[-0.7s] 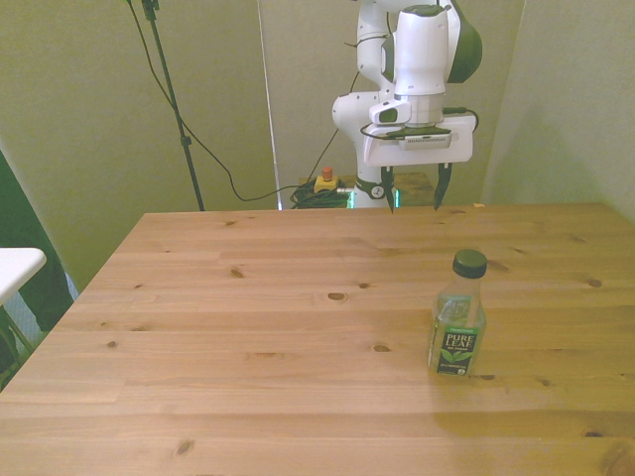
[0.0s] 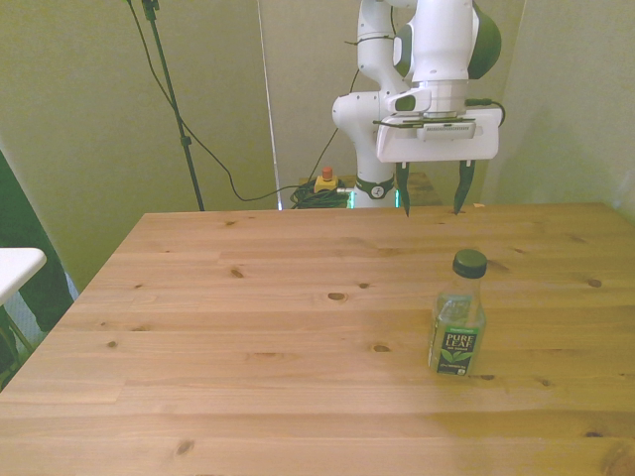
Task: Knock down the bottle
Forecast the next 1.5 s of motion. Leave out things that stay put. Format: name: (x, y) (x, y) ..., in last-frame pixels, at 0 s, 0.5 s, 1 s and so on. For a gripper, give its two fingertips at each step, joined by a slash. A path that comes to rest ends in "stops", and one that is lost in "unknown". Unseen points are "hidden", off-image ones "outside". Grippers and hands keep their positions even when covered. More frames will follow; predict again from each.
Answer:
robot gripper: (408, 217)/(455, 215) (433, 237)/(467, 237) (449, 249)/(465, 250) (450, 261)/(454, 261)

